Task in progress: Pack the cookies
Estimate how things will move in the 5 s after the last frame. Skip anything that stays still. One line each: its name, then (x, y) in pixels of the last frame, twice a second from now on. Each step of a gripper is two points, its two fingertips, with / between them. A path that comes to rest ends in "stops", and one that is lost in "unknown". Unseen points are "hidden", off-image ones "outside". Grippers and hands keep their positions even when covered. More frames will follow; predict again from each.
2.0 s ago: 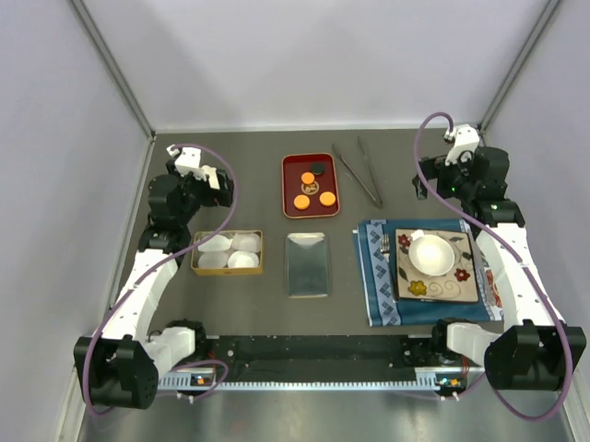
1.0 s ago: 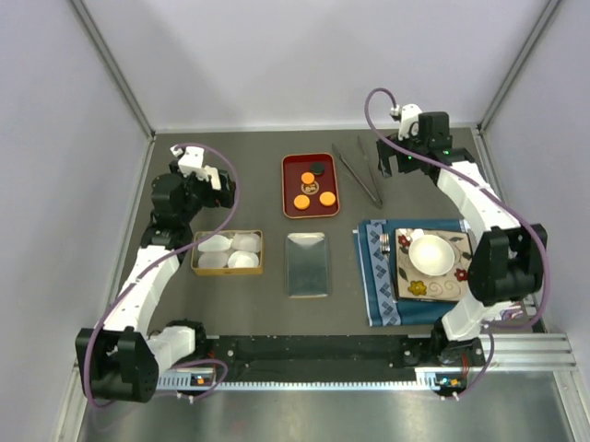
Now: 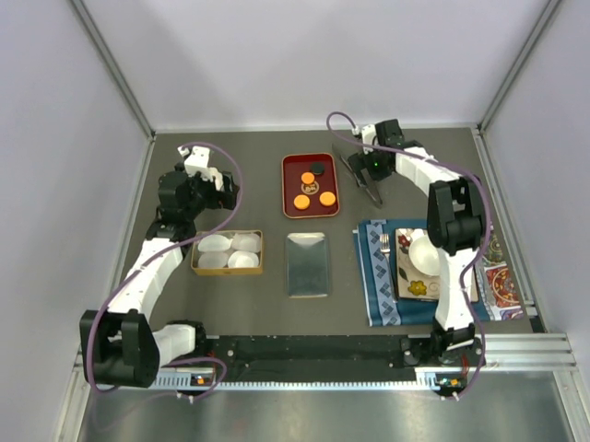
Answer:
metal tongs: (361, 172) (361, 172) (362, 172) (365, 167) (368, 161) (370, 161) (353, 168) (340, 182) (327, 198) (325, 202) (325, 204)
robot's right gripper: (359, 186)/(382, 174) (355, 190)/(376, 177) (356, 189)/(372, 180) (362, 187)/(370, 183) (371, 173)/(379, 167) (374, 169)/(384, 163) (358, 176)/(368, 168) (344, 188)/(353, 180) (336, 205)/(344, 197) (334, 207)/(343, 198) (333, 210)/(341, 200)

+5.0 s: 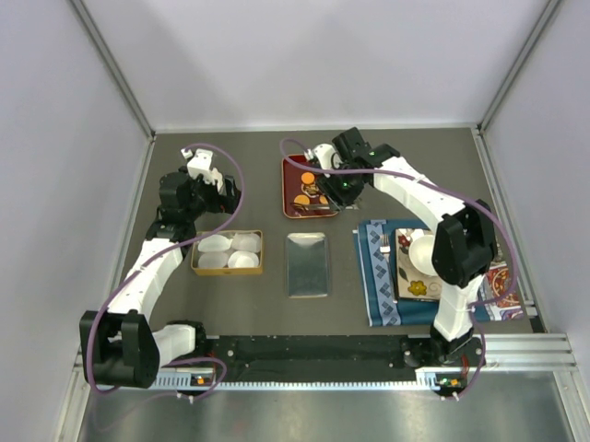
metal tongs: (324, 203) (325, 204) (326, 203) (326, 200) (307, 201) (281, 206) (249, 230) (241, 245) (235, 250) stops
orange cookie: (301, 202) (301, 201) (302, 200) (304, 198) (282, 199) (253, 205) (220, 231) (217, 249) (213, 253) stops
robot's left gripper: (212, 185)/(241, 192) (212, 185)/(241, 192) (212, 185)/(241, 192) (209, 185)/(238, 190) (195, 184)/(227, 187) (172, 171)/(205, 169) stops
robot's right gripper: (333, 210)/(342, 200) (333, 211)/(341, 202) (335, 209)/(341, 202) (335, 206)/(340, 200) (330, 191)/(336, 185) (294, 211)/(298, 203) (265, 231)/(268, 222) (258, 244)/(260, 235) (254, 247)/(256, 239) (251, 250)/(252, 242) (250, 251)/(252, 243)

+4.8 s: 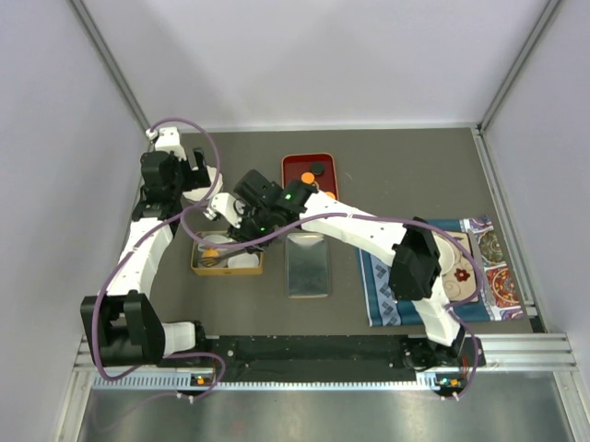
metal tongs: (232, 252) (230, 253) (230, 252) (263, 223) (295, 192) (328, 162) (329, 179) stops
robot's right gripper: (250, 250)/(252, 242) (250, 252)/(252, 241) (250, 251)/(253, 240) (257, 231)/(260, 221) (298, 180)/(305, 171) (334, 170)/(343, 163) (336, 188)/(345, 182) stops

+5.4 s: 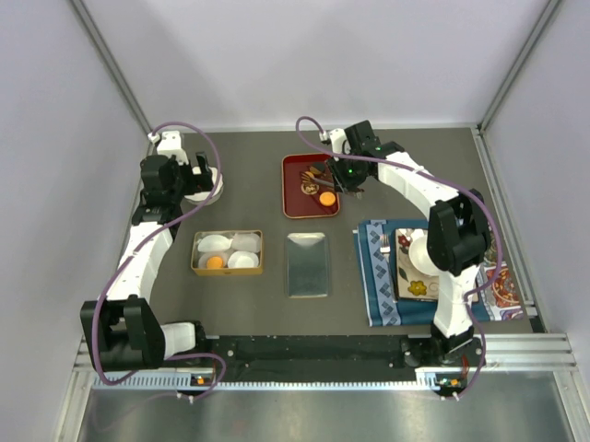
metal tongs: (331, 181) (331, 177) (301, 186) (265, 209) (247, 230) (238, 235) (237, 234) (236, 235) (235, 237) (238, 230) (264, 203)
orange cookie: (308, 176) (309, 171) (270, 180) (232, 207) (218, 234) (213, 238) (212, 237) (214, 240) (216, 243) stops
robot's right gripper: (338, 190)/(344, 186) (338, 185)/(344, 181) (310, 195)/(315, 189) (277, 215)/(281, 208) (260, 236)/(262, 229) (255, 238)/(258, 232) (253, 235)/(256, 228) (254, 239)/(257, 232) (252, 240)/(257, 229) (253, 236)/(257, 225) (270, 202)/(276, 192)

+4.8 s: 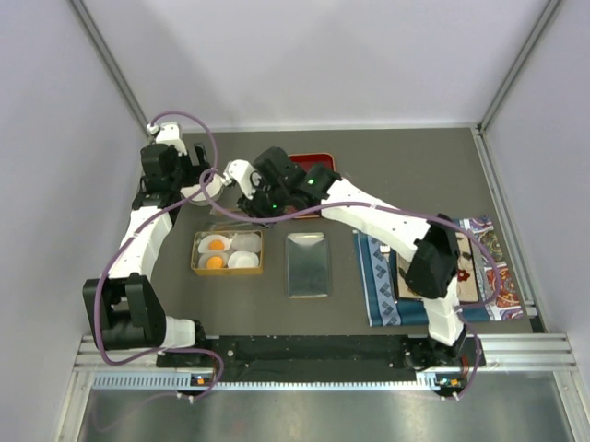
metal tongs: (243, 221) (289, 181) (328, 166) (339, 169) (339, 172) (340, 173) (340, 174) (339, 173) (317, 196) (294, 219) (273, 242)
black cookie: hidden hidden (317, 168) (317, 168) (317, 168) (317, 168) (321, 166) (321, 166) (294, 194) (267, 222) (241, 248)
robot's right gripper: (255, 221)/(260, 211) (298, 188)/(305, 179) (341, 175)/(349, 169) (346, 175)/(355, 169) (345, 179)/(354, 173) (345, 180)/(355, 174) (346, 180)/(352, 176) (346, 176)/(352, 172) (319, 178)/(325, 172) (288, 228)/(291, 220) (288, 246)/(290, 238)

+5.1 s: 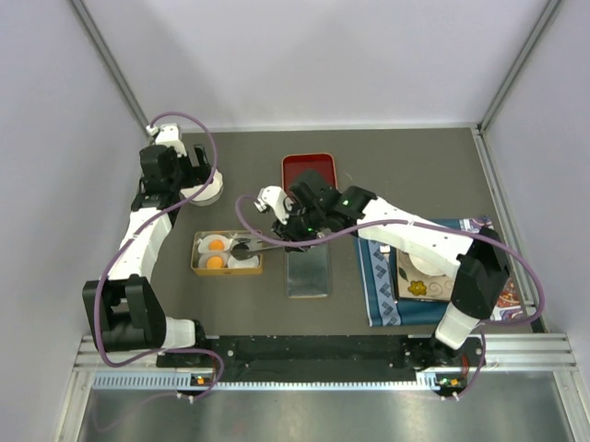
metal tongs: (272, 244) (271, 248) (271, 251) (271, 252) (271, 250) (301, 223) (337, 193) (352, 203) (352, 204) (350, 204) (346, 202)
robot's right gripper: (287, 248)/(290, 240) (286, 251)/(289, 243) (287, 253)/(289, 246) (286, 255)/(290, 244) (286, 253)/(289, 241) (295, 224)/(301, 214) (342, 197)/(351, 189) (363, 212)/(372, 205) (362, 214)/(371, 207) (358, 212)/(367, 205) (352, 210)/(360, 204)

